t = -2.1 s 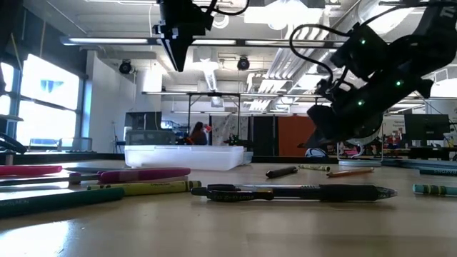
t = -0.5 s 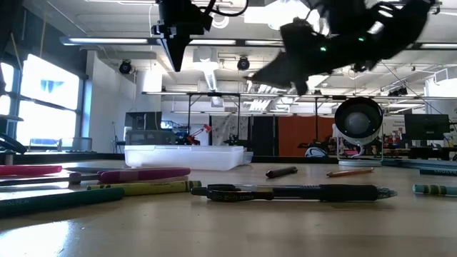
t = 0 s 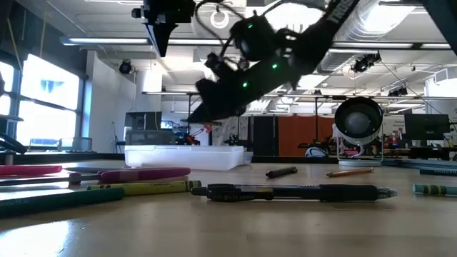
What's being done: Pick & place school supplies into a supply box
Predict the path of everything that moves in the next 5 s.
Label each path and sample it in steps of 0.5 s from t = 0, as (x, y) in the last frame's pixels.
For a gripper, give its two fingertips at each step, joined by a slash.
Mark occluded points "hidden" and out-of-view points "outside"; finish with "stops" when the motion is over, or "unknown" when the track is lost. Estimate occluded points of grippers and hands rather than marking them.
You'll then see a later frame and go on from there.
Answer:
dark pen: (281, 172) (281, 172) (281, 172) (281, 172) (281, 172) (281, 172) (248, 144) (201, 112) (201, 128) hidden hidden
robot's right gripper: (186, 122)/(187, 122) (188, 148)/(191, 147) (246, 84)/(241, 84) (277, 117)/(267, 116) (282, 165)/(272, 163) (286, 186)/(276, 184) (291, 167)/(288, 166) (195, 111)/(195, 111) (198, 130)/(198, 129) (202, 131)/(203, 127) (297, 87)/(288, 86)

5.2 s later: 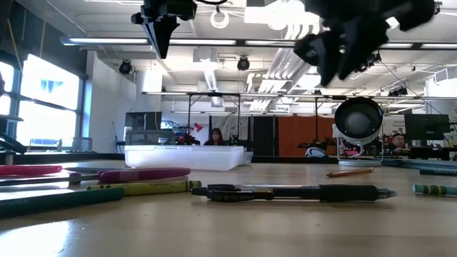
orange pencil: (350, 172) (350, 172) (352, 173) (355, 173) (344, 174) (333, 175) (328, 175) (291, 146) (224, 107) (199, 114) hidden
robot's right gripper: (338, 84)/(325, 87) (355, 156)/(343, 154) (353, 189)/(341, 186) (333, 171)/(331, 171) (282, 108)/(282, 108) (349, 170)/(335, 166) (350, 187)/(349, 187) (325, 157)/(324, 156) (228, 79)/(228, 79) (200, 139)/(200, 139) (210, 159)/(210, 158)

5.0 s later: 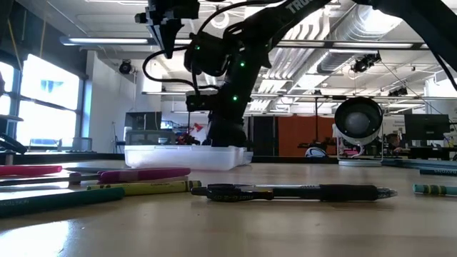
dark blue crayon: (440, 172) (440, 172) (440, 172) (440, 172) (440, 172) (440, 172) (441, 173) (390, 158) (255, 132) (209, 138) (204, 139)
translucent plastic supply box: (187, 157) (187, 157) (187, 157) (187, 157) (187, 157) (187, 157) (187, 157) (187, 157) (187, 157) (178, 157) (177, 157)
robot's left gripper: (168, 58)/(170, 58) (168, 58)/(170, 58) (170, 58)/(172, 58) (177, 57)/(179, 57) (180, 57)/(182, 57) (180, 57)/(182, 57) (180, 57)/(182, 57) (180, 57)/(182, 57) (178, 57)/(179, 57) (161, 56)/(163, 57) (158, 46)/(160, 47)
robot's right gripper: (210, 159)/(210, 158) (240, 136)/(239, 131) (379, 91)/(378, 91) (441, 141)/(439, 142) (419, 162)/(416, 160) (436, 178)/(432, 173) (431, 185)/(430, 184) (361, 155)/(361, 155) (230, 111)/(230, 111) (186, 137)/(186, 137) (186, 133)/(186, 133)

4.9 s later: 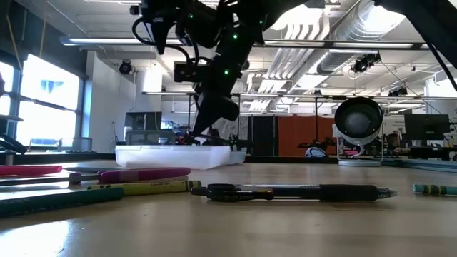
dark blue crayon: (211, 138) (178, 143) hidden hidden hidden hidden hidden hidden hidden hidden hidden
light blue pencil with eraser: (441, 191) (441, 191) (441, 191) (441, 191) (441, 191) (441, 190) (441, 189) (440, 188) (441, 189) (278, 128) (219, 124)
robot's left gripper: (160, 52)/(161, 53) (153, 33)/(154, 34) (154, 37)/(155, 38) (154, 37)/(156, 37) (153, 36)/(155, 37) (153, 36)/(155, 37) (153, 38)/(155, 38) (153, 38)/(155, 39) (153, 38)/(155, 39) (153, 37)/(155, 38) (153, 32)/(155, 33)
robot's right gripper: (191, 135)/(191, 135) (168, 141)/(167, 140) (182, 146)/(181, 143) (273, 118)/(269, 116) (366, 106)/(357, 104) outside outside outside outside (261, 124)/(260, 123) (201, 112)/(201, 112)

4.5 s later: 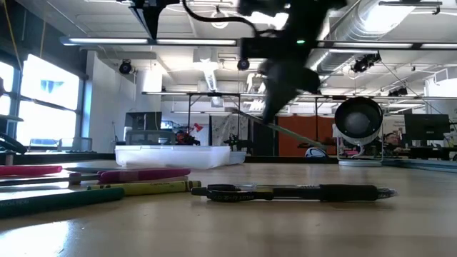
light blue pencil with eraser: (278, 128) (219, 124) (190, 135) (186, 133) hidden hidden hidden hidden hidden hidden hidden
robot's right gripper: (261, 124)/(260, 123) (201, 112)/(201, 112) (167, 133)/(167, 133) (164, 136)/(164, 135) (165, 135)/(166, 133) (216, 106)/(216, 104) (307, 55)/(304, 58) outside outside outside outside

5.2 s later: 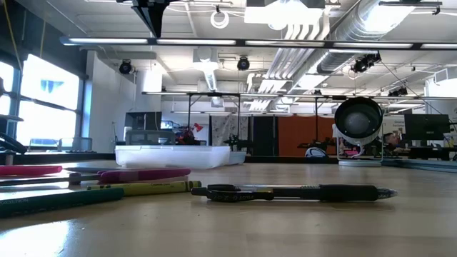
green crayon: hidden hidden (289, 130) (209, 102) hidden hidden hidden hidden hidden hidden hidden
robot's left gripper: (158, 36)/(160, 36) (158, 36)/(160, 36) (158, 36)/(160, 36) (153, 33)/(154, 34) (153, 39)/(155, 39) (143, 50)/(145, 50) (83, 56)/(85, 55) (117, 109)/(117, 108) (156, 139)/(154, 137) (172, 175)/(167, 177) (171, 190)/(171, 191)
robot's right gripper: outside outside (271, 119)/(271, 119) (190, 105)/(190, 105) (188, 152)/(189, 151) (195, 130)/(195, 126) (246, 93)/(245, 93) (251, 52)/(251, 53) (255, 53)/(254, 54) stops

